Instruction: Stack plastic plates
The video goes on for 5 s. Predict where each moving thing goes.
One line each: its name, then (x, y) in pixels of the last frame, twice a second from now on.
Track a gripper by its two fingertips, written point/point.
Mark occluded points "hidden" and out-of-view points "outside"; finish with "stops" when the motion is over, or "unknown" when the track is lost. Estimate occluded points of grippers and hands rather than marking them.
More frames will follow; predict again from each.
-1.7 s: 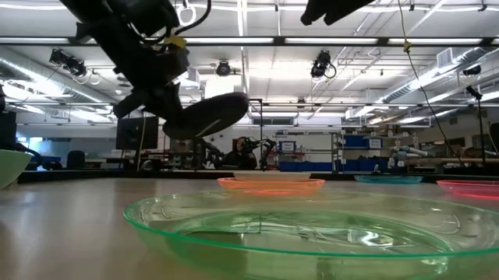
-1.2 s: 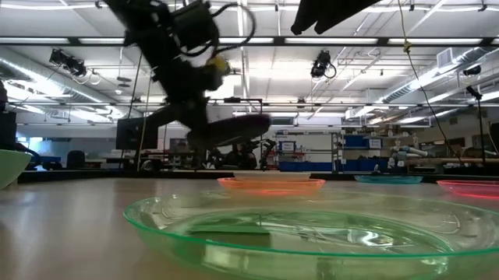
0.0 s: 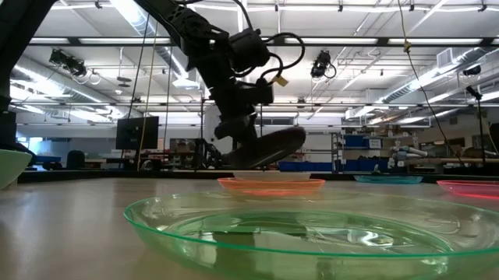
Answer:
maroon plastic plate: (264, 149) (273, 156) (268, 155) (251, 161) (245, 163) stops
cream plastic plate: (272, 177) (261, 177) (256, 177) (253, 176) (251, 175) (249, 177) stops
robot's left gripper: (259, 150)/(259, 150) (265, 159)/(265, 160) (257, 158)/(257, 159) (237, 166)/(237, 167) (233, 167)/(232, 168) (232, 168)/(230, 171) (215, 149)/(210, 154) (147, 73)/(146, 73) outside outside outside
robot's right gripper: outside outside outside outside outside outside outside outside/(315, 5) (219, 29)/(246, 44) outside/(239, 13) (236, 129)/(254, 121)

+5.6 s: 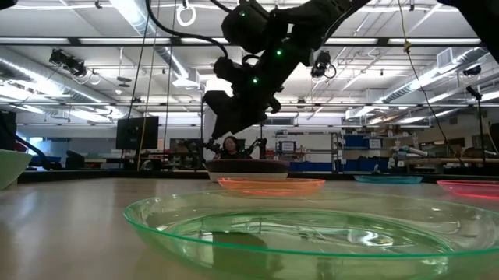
maroon plastic plate: (247, 166) (254, 166) (260, 166) (267, 163) (275, 145) (265, 33) (392, 62) (493, 86) hidden hidden hidden
cream plastic plate: (248, 177) (255, 177) (261, 177) (269, 177) (281, 177) stops
robot's right gripper: (215, 135)/(232, 132) (223, 155)/(239, 153) (241, 169)/(256, 165) (247, 167)/(252, 165) (243, 136)/(244, 136) outside outside outside outside outside outside

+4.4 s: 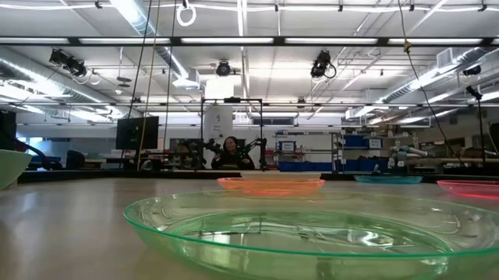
dark green plastic plate: hidden hidden hidden hidden hidden hidden (452, 92) (382, 82) (342, 77) (345, 88) (320, 86)
transparent pink plate: (482, 189) (482, 189) (482, 189) (482, 189) (475, 188) (465, 187) hidden (458, 187) stops
robot's left gripper: outside outside outside outside outside outside outside (196, 57)/(161, 35) (204, 54)/(172, 33) (246, 34)/(231, 40) (252, 81)/(234, 97)
robot's right gripper: outside outside outside outside outside outside outside (436, 58)/(434, 59) (376, 73)/(374, 72) (385, 77)/(384, 77) (396, 84)/(394, 84)

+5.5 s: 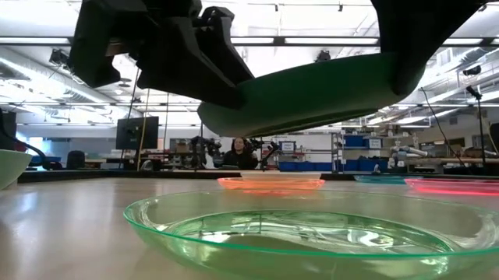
maroon plastic plate: hidden hidden hidden hidden hidden hidden hidden hidden hidden (6, 93) (8, 105)
dark green plastic plate: (312, 95) (313, 95) (296, 96) (276, 93) (266, 92) (251, 101) (227, 99) (172, 39) (70, 38) (17, 85) (4, 125)
robot's left gripper: (255, 89)/(240, 102) (240, 61)/(219, 80) (245, 69)/(221, 82) (257, 72)/(241, 82) (245, 81)/(244, 82) (237, 88)/(237, 88) (213, 108)/(213, 109) (123, 11)/(122, 11) outside outside outside
robot's right gripper: (391, 92)/(388, 92) (381, 95)/(379, 94) (362, 97)/(360, 96) (319, 94)/(318, 94) (318, 94)/(316, 94) (316, 95)/(310, 92) (345, 90)/(325, 81) (384, 81)/(349, 73) stops

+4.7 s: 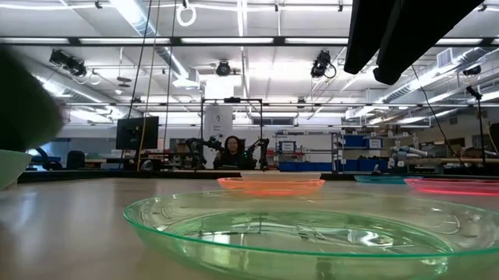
maroon plastic plate: (6, 93) (9, 113) (19, 129) (12, 137) (7, 142) (3, 145) hidden hidden hidden hidden hidden
dark green plastic plate: (4, 105) (4, 138) (9, 147) (8, 148) (6, 149) (4, 151) stops
pale green plastic plate: (4, 168) (7, 170) (14, 174) (14, 174) (10, 172) (4, 168) (2, 163) stops
transparent green plate: (321, 233) (321, 233) (321, 233) (321, 233) (321, 233) (321, 233) (321, 233) (316, 232) (300, 230) (281, 227) (281, 194)
robot's left gripper: outside outside outside outside outside outside outside (22, 80)/(2, 80) (116, 42)/(105, 41) outside outside
robot's right gripper: (381, 82)/(352, 75) (380, 82)/(351, 75) (378, 82)/(349, 75) (380, 80)/(350, 76) (386, 65)/(351, 68) (388, 53)/(347, 63) outside/(325, 24) outside/(463, 179) outside/(388, 194) (448, 264)/(389, 221) (411, 260)/(408, 257)

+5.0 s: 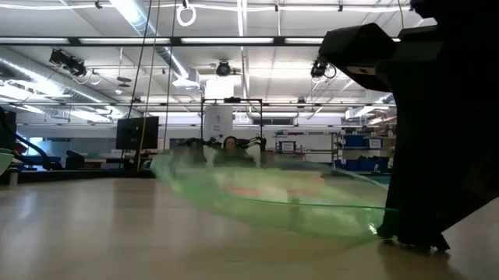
transparent green plate: (281, 194) (289, 162) (261, 148) (267, 160) (267, 169) (267, 177) (267, 182) (267, 184) (268, 180) (329, 154) (409, 142)
transparent orange plate: (271, 186) (271, 186) (271, 186) (271, 186) (270, 186) (269, 186) (267, 186) (267, 186) (268, 184) (329, 157) (409, 145)
robot's right gripper: (411, 260)/(408, 257) (330, 165)/(329, 165) (295, 145)/(295, 145) (289, 162)/(288, 162) (291, 170)/(291, 169) (280, 178)/(279, 177) (276, 178)/(271, 171) (282, 199)/(277, 188) (283, 200)/(282, 197) (336, 164)/(336, 164) (420, 142)/(420, 141)

